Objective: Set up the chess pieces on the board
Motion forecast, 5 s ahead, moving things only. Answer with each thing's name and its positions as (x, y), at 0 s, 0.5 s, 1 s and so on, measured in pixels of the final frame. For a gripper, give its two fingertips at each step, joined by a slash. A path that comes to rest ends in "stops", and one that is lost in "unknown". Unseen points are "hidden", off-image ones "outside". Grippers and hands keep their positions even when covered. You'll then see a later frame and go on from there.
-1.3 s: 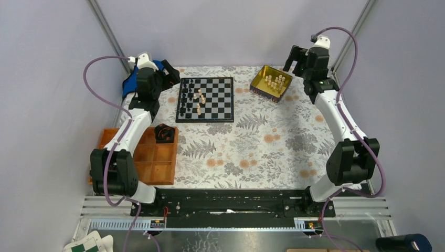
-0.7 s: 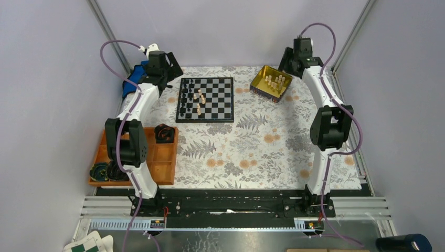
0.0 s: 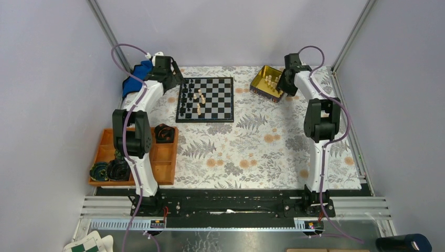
yellow tin of chess pieces: (271, 84) (282, 87) (292, 91) (302, 96) (306, 102) stops
chessboard: (205, 100) (205, 100) (205, 100) (205, 100) (205, 100) (205, 100) (205, 100) (206, 100) (209, 100) (215, 100) (224, 101)
white chess piece: (200, 91) (200, 91) (200, 91) (200, 91) (200, 91) (200, 91) (200, 91) (200, 91) (204, 91) (209, 91) (218, 93)
white chess piece: (204, 100) (204, 100) (204, 100) (204, 100) (204, 100) (204, 100) (204, 100) (204, 100) (208, 100) (213, 100) (222, 102)
white chess pawn: (202, 97) (202, 97) (202, 97) (202, 97) (202, 97) (202, 97) (202, 97) (202, 97) (206, 97) (211, 97) (220, 99)
left gripper: (184, 81)/(176, 86) (184, 82)/(176, 88) (184, 84)/(177, 89) (184, 85)/(177, 90) (176, 89)/(167, 96) (169, 93)/(157, 101) (172, 93)/(163, 100) (179, 93)/(173, 99) (184, 93)/(180, 98) (189, 94)/(184, 99) (199, 95)/(195, 100)
right gripper: (277, 90)/(284, 95) (289, 95)/(295, 100) (300, 100)/(305, 105) (311, 106)/(315, 111) (313, 108)/(319, 113) (308, 102)/(317, 107) (283, 82)/(294, 85) (262, 85)/(272, 87) (246, 93)/(253, 95) (245, 95)/(250, 97) (252, 99)/(257, 101)

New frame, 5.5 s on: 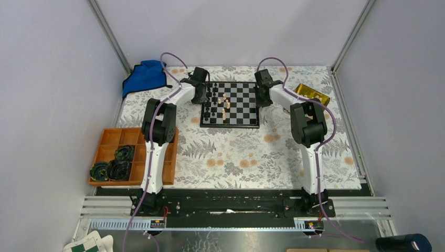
chessboard: (230, 104) (236, 107) (239, 108) stops
white chess piece: (225, 96) (231, 98) (233, 100) (234, 100) (234, 100) (234, 100) (234, 100) (235, 100) (236, 100) (237, 100) hidden
white chess piece: (229, 105) (235, 108) (238, 109) stops
white chess pawn: (227, 102) (233, 105) (236, 107) stops
left gripper: (207, 99)/(201, 104) (213, 103)/(208, 108) (216, 109)/(211, 114) (216, 106)/(209, 111) (211, 97)/(201, 101) (207, 92)/(194, 97) (208, 92)/(194, 97) (207, 92)/(192, 97) (206, 91)/(191, 98) stops
right gripper: (258, 105)/(264, 107) (263, 109)/(269, 111) (266, 110)/(272, 112) (264, 104)/(272, 105) (255, 95)/(265, 97) (236, 89)/(247, 90) (232, 96)/(241, 96) (233, 97)/(241, 97) (234, 98)/(240, 98) (235, 99)/(240, 99) (250, 92)/(255, 92)

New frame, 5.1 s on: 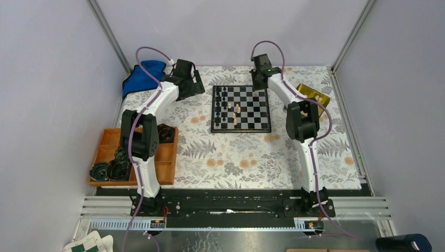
right gripper: (254, 90)/(259, 90) (260, 84)/(265, 84) (260, 85)/(265, 85) (260, 86)/(265, 86) (260, 87)/(265, 87) (259, 87)/(265, 87) (259, 88)/(267, 87) (250, 93)/(258, 93) (238, 105)/(245, 104) (236, 108)/(243, 106) (236, 110)/(243, 108)

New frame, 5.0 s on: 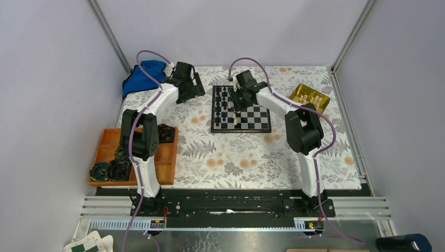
white chess piece: (239, 109) (239, 109) hidden hidden hidden (263, 93) (262, 93) (262, 93) (262, 93) (262, 93) hidden
right gripper: (236, 110)/(243, 109) (237, 111)/(241, 110) (241, 108)/(246, 107) (250, 101)/(255, 100) (263, 90)/(268, 90) (260, 92)/(265, 92) (260, 92)/(265, 92) (260, 92)/(265, 92) (260, 93)/(266, 93) stops

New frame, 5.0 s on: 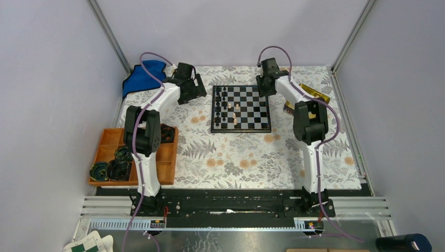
white chess pawn: (237, 107) (237, 107) (237, 107) (237, 107) (237, 107) (237, 107) hidden hidden hidden hidden (256, 88)
right gripper: (259, 96)/(267, 95) (245, 104)/(253, 102) (237, 106)/(245, 104) (233, 107)/(241, 105) (234, 107)/(240, 106) (235, 107)/(239, 106) (243, 96)/(248, 96) (252, 86)/(256, 86) stops

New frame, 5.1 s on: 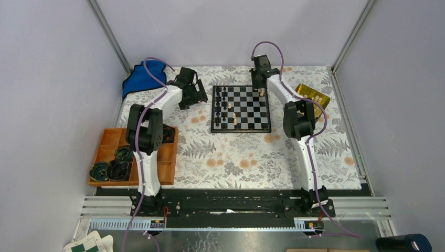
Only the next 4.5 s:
right gripper: (254, 88)/(258, 88) (252, 88)/(259, 88) (252, 84)/(259, 84) (240, 94)/(247, 93) (227, 102)/(235, 102) (227, 104)/(234, 103) stops

